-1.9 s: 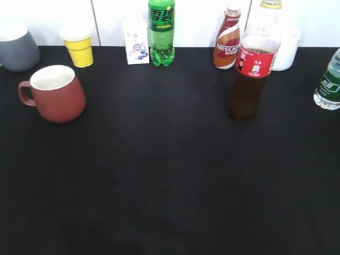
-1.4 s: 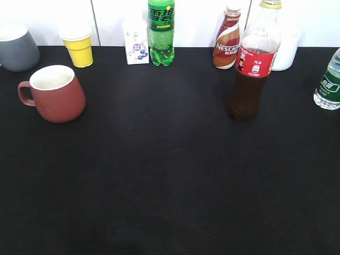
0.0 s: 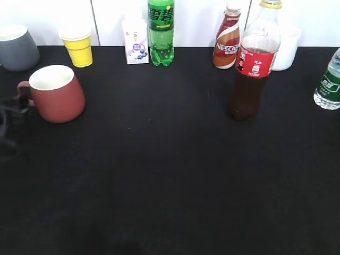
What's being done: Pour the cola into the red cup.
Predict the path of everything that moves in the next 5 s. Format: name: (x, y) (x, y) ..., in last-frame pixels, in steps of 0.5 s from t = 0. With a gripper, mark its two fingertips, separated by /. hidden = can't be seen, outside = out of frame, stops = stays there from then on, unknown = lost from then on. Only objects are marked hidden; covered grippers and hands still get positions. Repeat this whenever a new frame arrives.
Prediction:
red cup: (55, 94) (66, 85) (75, 76) (83, 77) (102, 83) (125, 90) (147, 98) (178, 92) (202, 89) (204, 100) (204, 102)
cola bottle with red label: (254, 63) (254, 63) (254, 63) (254, 63) (259, 55) (264, 46) (269, 37) (282, 28) (292, 19) (287, 14) (287, 11)
robot's left gripper: outside/(24, 99) (42, 79)/(44, 79) (49, 46)/(51, 47) (68, 55)/(70, 56) (68, 56)/(70, 57) (68, 57)/(70, 58) (110, 72)/(112, 74) (178, 50)/(180, 52) (184, 61)/(186, 63) (188, 68)/(190, 70) (188, 69)/(190, 71)
robot's right gripper: outside outside outside outside (248, 83)/(280, 75) (231, 56)/(258, 49) (238, 52)/(260, 39) (250, 19)/outside (255, 21)/outside (257, 21)/outside (258, 20)/outside

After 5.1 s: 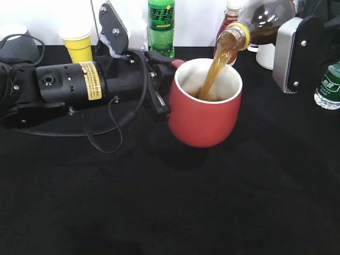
red cup: (204, 102) (206, 104) (206, 105) (190, 82) (88, 55) (87, 68) (86, 75) stops
cola bottle with red label: (287, 11) (287, 10) (287, 10) (280, 13) (268, 29) (267, 29) (259, 39) (248, 51) stops
robot's left gripper: (188, 69)/(190, 71) (191, 69)/(192, 71) (191, 69)/(193, 71) (174, 55)/(175, 56) (68, 44)/(70, 45) (64, 70)/(69, 71) (31, 76)/(46, 80) (28, 67)/(44, 72) (27, 115)/(42, 116) outside outside
robot's right gripper: (258, 19)/outside (258, 18)/outside (258, 17)/outside (247, 13)/outside (246, 2)/outside (244, 5)/outside (241, 18)/(265, 12) (230, 43)/(252, 37) (249, 87)/(278, 83) outside outside

